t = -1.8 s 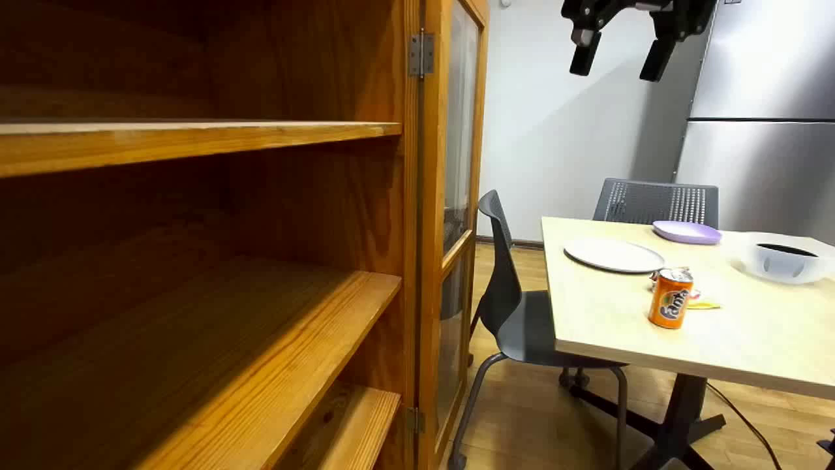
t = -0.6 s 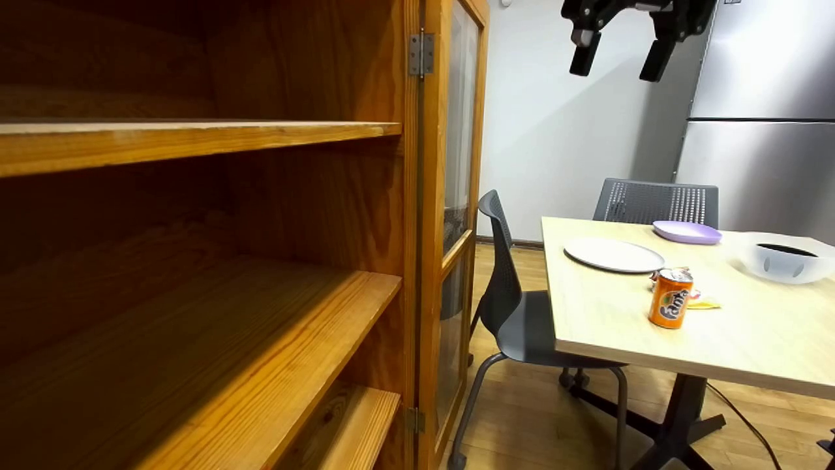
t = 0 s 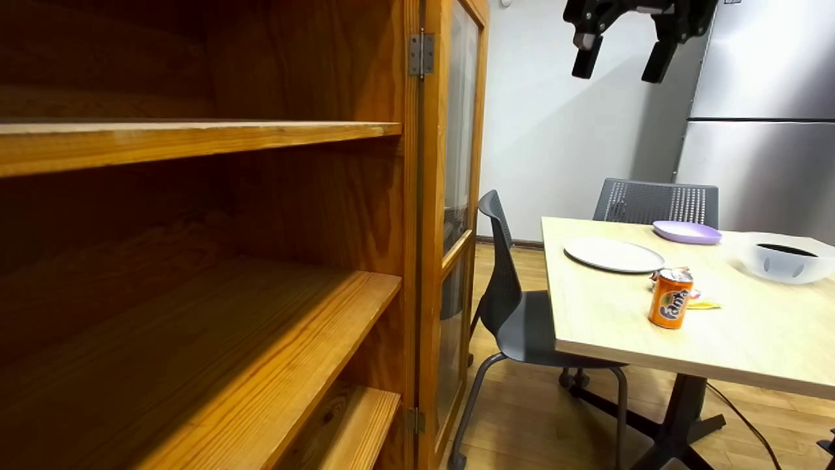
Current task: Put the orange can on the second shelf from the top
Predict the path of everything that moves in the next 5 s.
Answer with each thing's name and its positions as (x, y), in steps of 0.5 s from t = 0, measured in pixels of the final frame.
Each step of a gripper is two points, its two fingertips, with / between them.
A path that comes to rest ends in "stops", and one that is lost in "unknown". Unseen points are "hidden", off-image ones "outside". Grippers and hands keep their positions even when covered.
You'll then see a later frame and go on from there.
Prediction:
gripper: (648, 81)/(583, 77) (655, 94)/(590, 91) (682, 120)/(617, 119) (716, 142)/(650, 146) (728, 155)/(662, 159) (730, 161)/(664, 165) (729, 168)/(666, 177) (735, 186)/(675, 194) (733, 204)/(674, 208) (740, 221)/(681, 223) (749, 234)/(689, 234)

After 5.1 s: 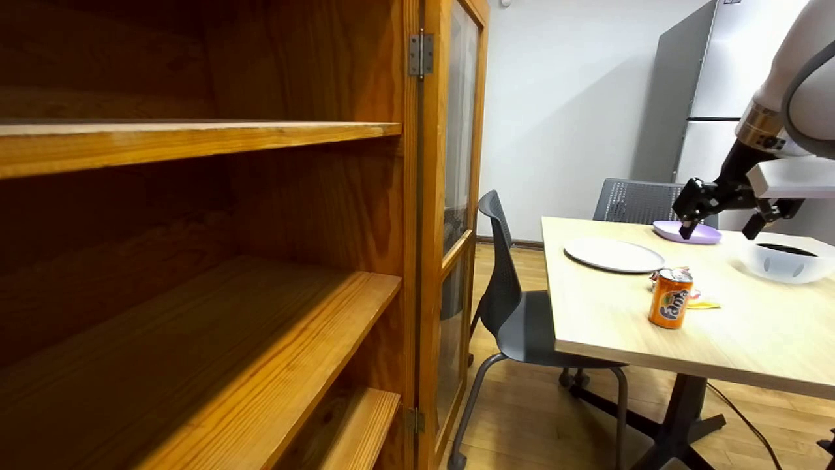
orange Fanta can: (671, 298) (671, 298) (671, 298) (671, 298) (671, 298) (671, 298) (671, 298) (672, 298) (669, 297) (663, 295) (659, 281)
gripper: (747, 236)/(688, 236) (733, 245)/(676, 244) (730, 252)/(675, 251) (704, 264)/(653, 262) (699, 275)/(649, 274) (703, 281)/(652, 279) (704, 285)/(654, 282) (700, 287)/(656, 285) (690, 288)/(657, 284) (683, 286)/(650, 282) (683, 270)/(650, 268)

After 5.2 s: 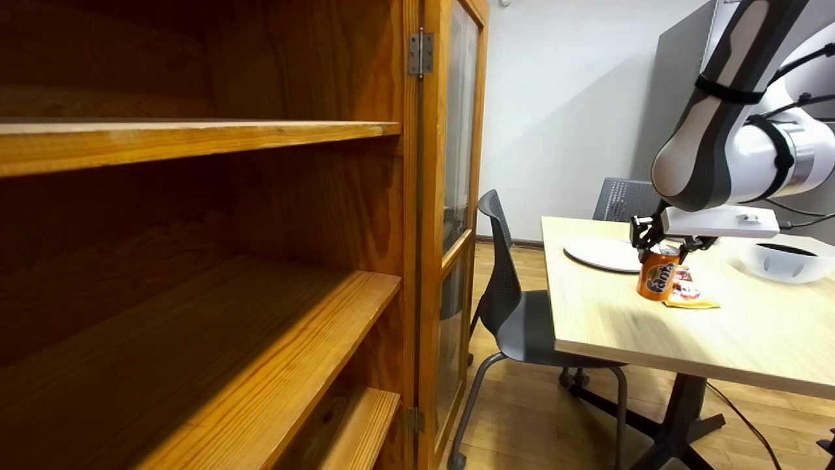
orange Fanta can: (658, 273) (631, 261) (601, 254) (572, 248) (544, 245) (513, 243) (486, 243) (465, 246) (448, 250) (431, 252) (413, 254)
gripper: (679, 262)/(646, 261) (649, 249)/(618, 250) (619, 241)/(589, 242) (589, 235)/(560, 237) (559, 230)/(532, 234) (526, 229)/(499, 233) (498, 227)/(472, 232) (477, 228)/(451, 236) (460, 231)/(435, 240) (442, 232)/(418, 241) (425, 234)/(402, 244)

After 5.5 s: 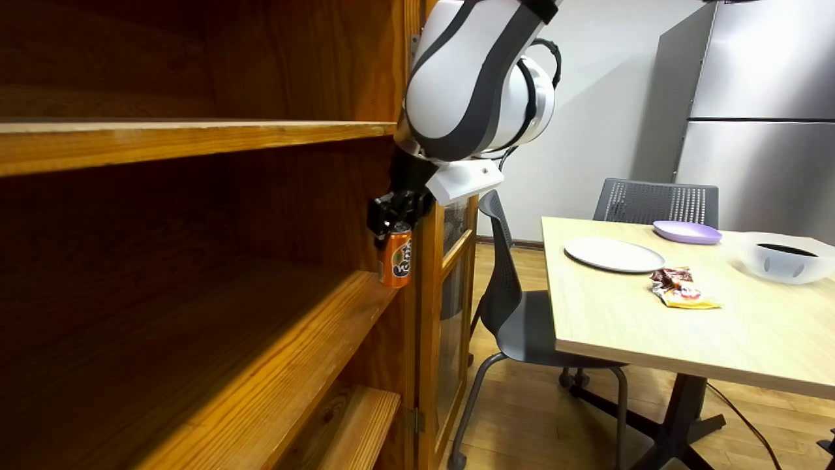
orange Fanta can: (394, 256) (386, 258) (378, 260) (374, 264) (374, 264) (375, 265) (376, 266) (371, 277) (361, 273) stops
gripper: (405, 235)/(383, 245) (395, 238)/(372, 248) (390, 240)/(367, 250) (385, 243)/(362, 253) (385, 243)/(363, 254) (385, 244)/(363, 254) (386, 246)/(364, 256) (380, 257)/(358, 267) (372, 254)/(350, 264) (376, 248)/(345, 262) (377, 246)/(344, 260)

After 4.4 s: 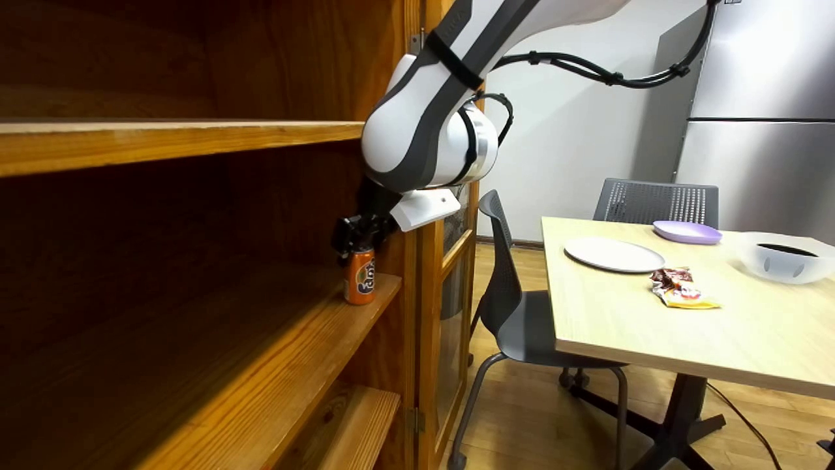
gripper: (374, 250)/(346, 263) (377, 247)/(344, 261) (382, 247)/(349, 263) (395, 246)/(362, 262) (415, 244)/(383, 260) (445, 239)/(413, 256) (467, 233)/(436, 249) (489, 227)/(458, 243) (525, 223)/(492, 236) (567, 220)/(531, 229) (590, 218)/(550, 224)

